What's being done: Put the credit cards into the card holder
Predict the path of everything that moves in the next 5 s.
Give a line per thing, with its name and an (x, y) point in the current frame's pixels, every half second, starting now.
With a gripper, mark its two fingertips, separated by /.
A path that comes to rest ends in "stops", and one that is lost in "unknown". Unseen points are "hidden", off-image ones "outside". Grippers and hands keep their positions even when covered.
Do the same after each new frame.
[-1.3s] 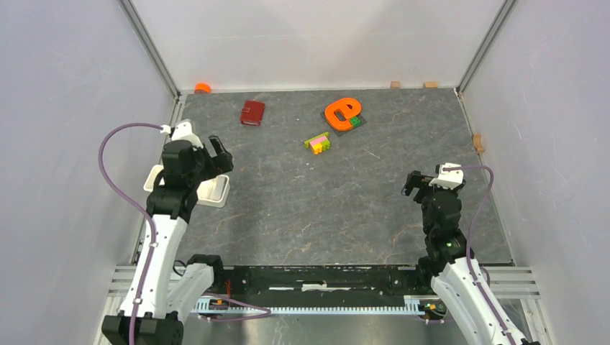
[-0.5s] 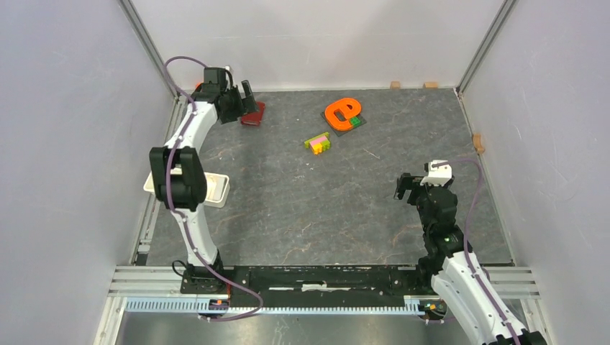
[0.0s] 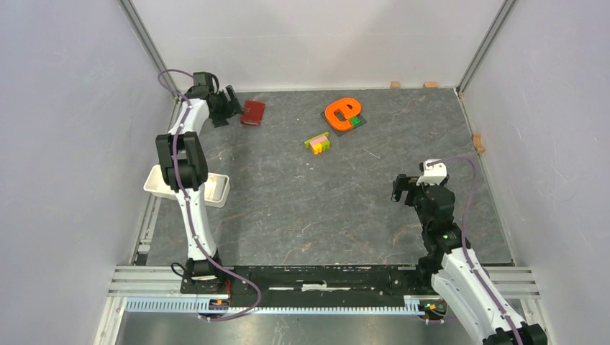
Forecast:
red card holder: (253, 112) (253, 116) (254, 119) (254, 122) (254, 159) (278, 207) (293, 224) (297, 222) (299, 219) (301, 218) (304, 214)
robot's left gripper: (231, 122)/(246, 113) (244, 123)/(253, 115) (251, 118)/(251, 118) (248, 128)/(248, 128) (255, 151)/(255, 151) (276, 207)/(276, 207) (316, 232)/(332, 246) (282, 228)/(299, 233) (283, 222)/(296, 224) (288, 221)/(295, 222) (291, 215)/(296, 216)
robot's right gripper: (396, 181)/(423, 180) (394, 181)/(420, 179) (392, 182)/(419, 180) (391, 181)/(417, 178) (387, 182)/(413, 179) (382, 188)/(407, 184) (374, 191)/(396, 188) (336, 205)/(348, 194) (303, 213)/(307, 202) (303, 220)/(306, 212) (305, 213)/(310, 205)

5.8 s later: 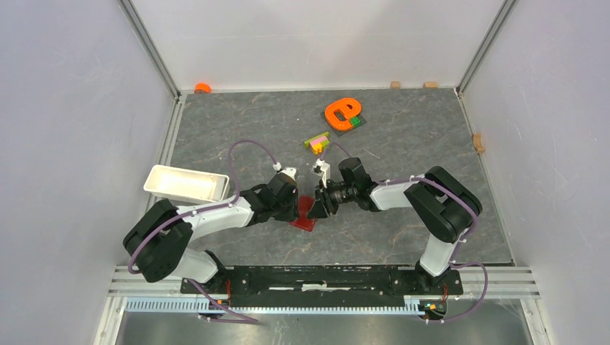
red card holder: (306, 213) (309, 219) (314, 228) (319, 235) (322, 235) (322, 234) (322, 232) (323, 231) (325, 230) (323, 228) (319, 227)
robot's left gripper: (293, 214)/(297, 215) (294, 212)/(298, 212) (285, 211)/(299, 213) (301, 221)/(314, 228) (309, 228)/(321, 237) (308, 235)/(321, 246) (309, 235)/(320, 244) (308, 233)/(316, 239) (308, 229)/(311, 230) (297, 229)/(303, 231) (281, 227)/(294, 229)
robot's right gripper: (307, 218)/(309, 214) (310, 228)/(310, 228) (316, 236)/(316, 236) (324, 234)/(324, 234) (326, 234)/(326, 234) (327, 230)/(327, 230) (327, 229)/(327, 229) (330, 229)/(330, 229) (337, 230)/(337, 230) (349, 224)/(357, 217) (334, 222)/(339, 217)

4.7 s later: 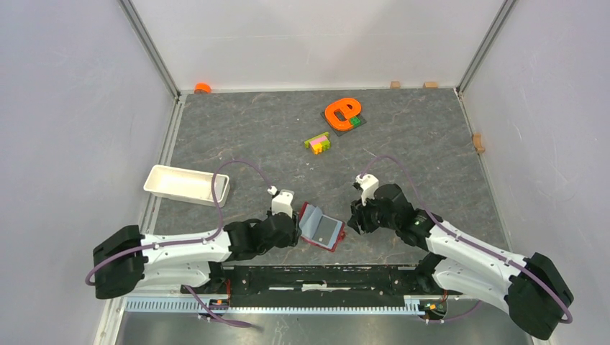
robot's left gripper: (291, 228)/(300, 230) (278, 221)/(292, 222) (256, 192)/(273, 191) (217, 176)/(236, 171) (207, 186)/(229, 178) (211, 191)/(233, 183) (215, 194)/(237, 187) (221, 191)/(240, 186) (217, 191)/(239, 186) (221, 195)/(242, 190) (224, 191)/(240, 187)
robot's right gripper: (348, 223)/(356, 217) (322, 223)/(326, 220) (293, 222)/(296, 220) (290, 211)/(296, 203) (316, 192)/(324, 182) (323, 198)/(331, 188) stops

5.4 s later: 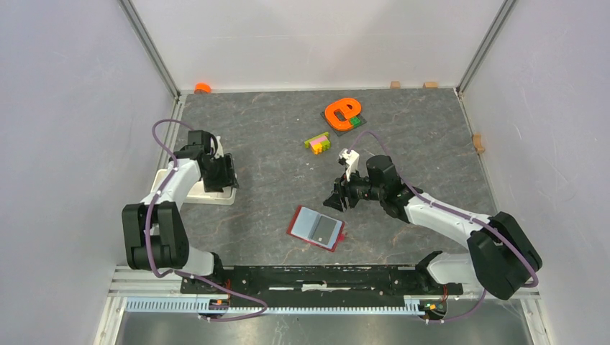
orange credit card: hidden hidden hidden hidden (215, 172) (249, 185) (285, 199) (314, 212) (324, 221) (324, 226) (322, 228)
robot's left gripper: (224, 190)/(238, 186) (225, 189)/(235, 187) (225, 188)/(232, 186) (225, 186)/(225, 186) (213, 175)/(213, 175) (263, 180)/(263, 180) (295, 201)/(295, 201) (300, 208)/(305, 211) (286, 225)/(299, 224) stops
robot's right gripper: (324, 201)/(331, 193) (324, 203)/(331, 194) (324, 203)/(331, 195) (324, 204)/(330, 195) (325, 201)/(332, 192) (326, 200)/(334, 190) (315, 209)/(317, 200) (312, 201)/(312, 201) (327, 219)/(327, 219) (326, 221)/(326, 221) (324, 223)/(324, 223)

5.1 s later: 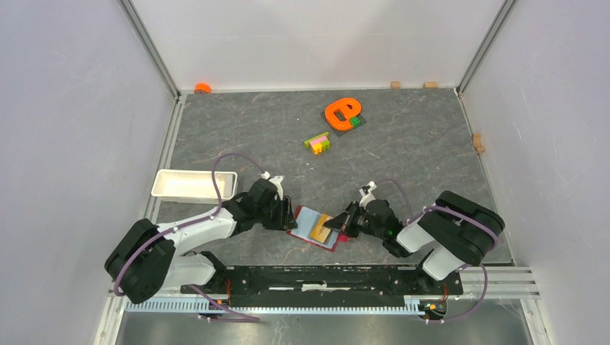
robot's left gripper: (286, 225)/(296, 225) (289, 225)/(296, 226) (289, 225)/(296, 226) (290, 224)/(296, 225) (290, 224)/(296, 225) (299, 209)/(309, 211) (303, 209)/(311, 211) (303, 210)/(309, 212) (302, 212)/(307, 213) (300, 214)/(305, 216) (303, 219)/(308, 220)

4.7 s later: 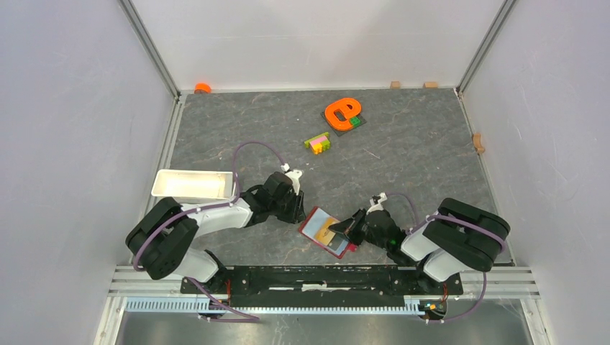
red card holder: (327, 232) (324, 232) (325, 235) (325, 235) (325, 235) (325, 234) (331, 231) (342, 229) stops
orange credit card: (327, 231) (323, 230) (325, 234) (327, 235) (323, 234) (323, 232) (330, 230) (340, 228) (342, 228) (337, 226) (332, 224)
robot's left gripper: (300, 216)/(305, 218) (303, 219)/(308, 221) (305, 219)/(307, 220) (303, 221)/(305, 222) (304, 223)/(306, 224) (299, 226)/(301, 227) (290, 228)/(299, 231) (290, 226)/(301, 229) (304, 224)/(314, 226) (314, 226)/(319, 226) (317, 227)/(321, 228)
robot's right gripper: (330, 227)/(330, 227) (327, 226)/(327, 226) (328, 231)/(328, 231) (330, 232)/(330, 232) (325, 230)/(325, 230) (322, 226)/(323, 227) (328, 219)/(337, 223) (344, 215)/(358, 216) (348, 224)/(360, 225) (337, 225)/(345, 227) (333, 225)/(339, 226)

